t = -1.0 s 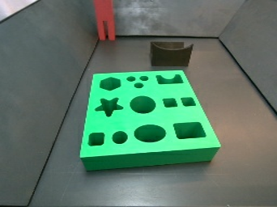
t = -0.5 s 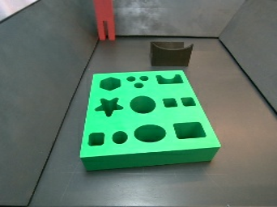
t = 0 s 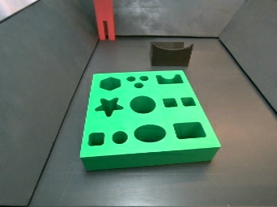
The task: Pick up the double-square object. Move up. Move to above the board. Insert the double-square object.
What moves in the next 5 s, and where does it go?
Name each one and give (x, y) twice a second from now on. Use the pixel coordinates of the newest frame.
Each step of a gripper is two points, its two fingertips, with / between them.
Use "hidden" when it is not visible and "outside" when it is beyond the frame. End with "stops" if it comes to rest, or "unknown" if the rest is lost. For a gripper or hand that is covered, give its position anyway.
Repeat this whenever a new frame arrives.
red double-square peg: (105, 18) (105, 18) (105, 18) (105, 18) (105, 17) (105, 17) (105, 13) (105, 6) (104, 2) (103, 0) hidden
gripper: outside outside outside (115, 5)/(94, 3) (110, 5)/(100, 4) (111, 2)/(101, 2) outside outside outside outside outside

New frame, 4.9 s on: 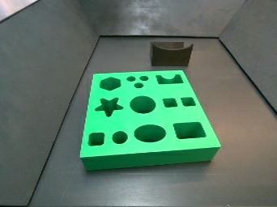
red double-square peg: hidden hidden (108, 0) (114, 0) (121, 0) (138, 0) (163, 1) (187, 2) (190, 24) (191, 43) (186, 53)
gripper: outside outside outside outside outside outside outside outside outside/(179, 3) (199, 24)/(175, 27) (197, 42)/(174, 45)

